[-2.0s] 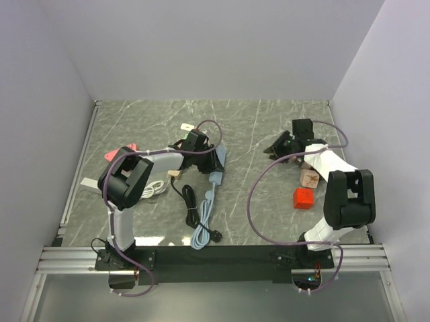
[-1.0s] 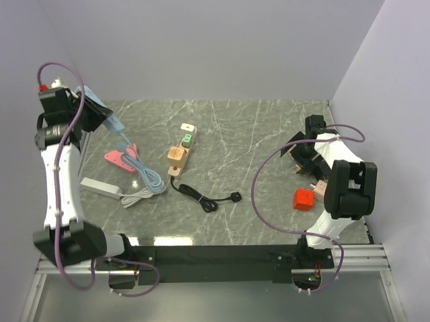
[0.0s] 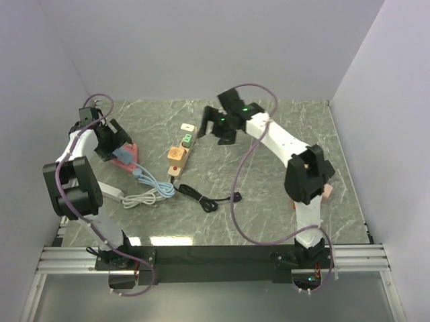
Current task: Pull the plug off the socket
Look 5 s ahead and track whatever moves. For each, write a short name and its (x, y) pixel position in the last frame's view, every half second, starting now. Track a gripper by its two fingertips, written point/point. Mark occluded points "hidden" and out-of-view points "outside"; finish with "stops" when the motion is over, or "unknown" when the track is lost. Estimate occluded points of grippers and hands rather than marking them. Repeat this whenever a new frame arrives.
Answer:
beige power strip with red sockets: (183, 152) (183, 153) (188, 154) (199, 156) (199, 156) (201, 162) (201, 167) (201, 166) stops
tan cube adapter: (177, 156) (178, 156) (187, 158) (199, 160) (200, 160) (206, 166) (211, 172) (212, 172) (232, 162) (259, 153) (283, 158)
green plug: (187, 140) (187, 140) hidden (197, 143) hidden hidden (207, 154) (209, 153) (212, 153) (215, 153) (215, 155)
white plug: (188, 129) (189, 129) (191, 129) hidden hidden (200, 136) (203, 143) (206, 143) (210, 142) (213, 141) (213, 144)
robot's left gripper: (117, 156)/(132, 143) (159, 148)/(159, 148) (184, 163)/(184, 163) (191, 168)/(191, 168) (183, 163)/(183, 163) (183, 163)/(183, 163) (191, 164)/(201, 157) (200, 163)/(204, 160) (208, 162)/(213, 159) (202, 161)/(207, 159) (202, 163)/(207, 161)
robot's right gripper: (199, 137)/(218, 143) (182, 148)/(202, 154) (190, 154)/(211, 159) (190, 155)/(211, 157) (189, 166)/(207, 161) (195, 169)/(209, 168) (200, 175)/(210, 178) (200, 173)/(210, 177) (217, 169)/(225, 175) (250, 152)/(261, 158) (290, 159)/(307, 171)

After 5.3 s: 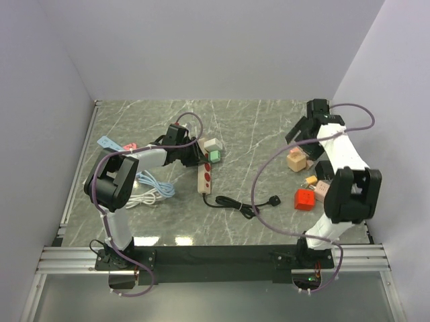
beige power strip with red sockets: (204, 167) (204, 167) (206, 169) (208, 171) (211, 174) (217, 168) (222, 160) (220, 152) (205, 151) (198, 156) (201, 160)
tan cube adapter: (296, 160) (285, 155) hidden hidden hidden hidden (285, 155) stops
green plug: (214, 157) (214, 157) (217, 159) (219, 161) (222, 164) (229, 159) (234, 151) (243, 143) (250, 142) (274, 161) (290, 172)
white plug: (213, 145) (213, 146) (214, 147) (216, 149) (218, 151) (227, 146) (233, 137) (232, 129) (214, 128) (207, 133) (211, 138)
robot's left gripper: (202, 164)/(207, 161) (202, 165)/(207, 163) (202, 165)/(207, 163) (202, 166)/(206, 163) (208, 170)/(212, 168) (214, 166)/(217, 163) (218, 159)/(222, 157) (223, 146)/(227, 144) (193, 148)/(198, 145) (196, 152)/(201, 149) (197, 157)/(202, 155)
robot's right gripper: (289, 144)/(306, 158) (225, 146)/(237, 153) (209, 156)/(215, 159) (209, 156)/(213, 159) (220, 161)/(223, 165) (228, 158)/(231, 161) (233, 152)/(237, 155) (239, 140)/(243, 144) (241, 141)/(246, 144) (283, 158)/(287, 162) (294, 165)/(308, 179)

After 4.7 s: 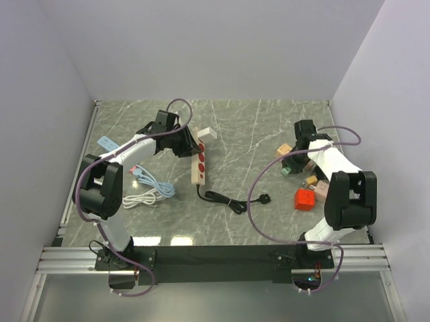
beige power strip with red sockets: (198, 158) (202, 162) (208, 166) (209, 166) (210, 166) (215, 164) (218, 161) (200, 156) (137, 135) (124, 137) (124, 140)
green plug: (286, 170) (292, 173) (296, 176) (296, 176) (296, 176) (296, 176) (296, 176) (296, 176) (296, 176) (296, 176) (295, 180)
white plug: (207, 135) (213, 140) (220, 145) (223, 146) (224, 146) (234, 145) (237, 141) hidden hidden (301, 164) (307, 168)
robot's left gripper: (196, 154)/(201, 151) (198, 158)/(203, 156) (206, 162)/(211, 160) (209, 163)/(214, 161) (210, 162)/(214, 160) (214, 161)/(218, 160) (218, 155)/(222, 154) (198, 153)/(203, 151) (131, 133)/(135, 129) (120, 138)/(126, 130) (118, 142)/(130, 127)
robot's right gripper: (285, 168)/(290, 172) (290, 157)/(304, 172) (232, 140)/(246, 151) (214, 138)/(229, 148) (212, 147)/(222, 154) (224, 147)/(232, 155) (226, 142)/(235, 150) (244, 139)/(254, 146) (279, 147)/(290, 156) (291, 161)/(301, 170) (291, 157)/(305, 172)

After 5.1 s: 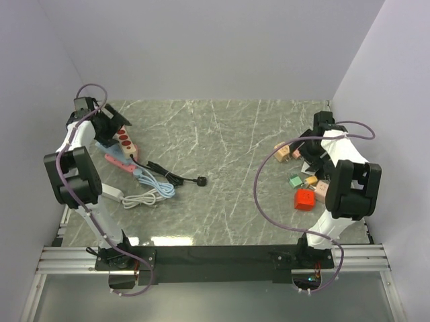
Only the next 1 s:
robot's left gripper: (119, 141)/(131, 125) (144, 126)/(158, 114) (144, 151)/(159, 142)
robot's right gripper: (292, 155)/(306, 170) (284, 139)/(301, 152) (275, 157)/(293, 164)

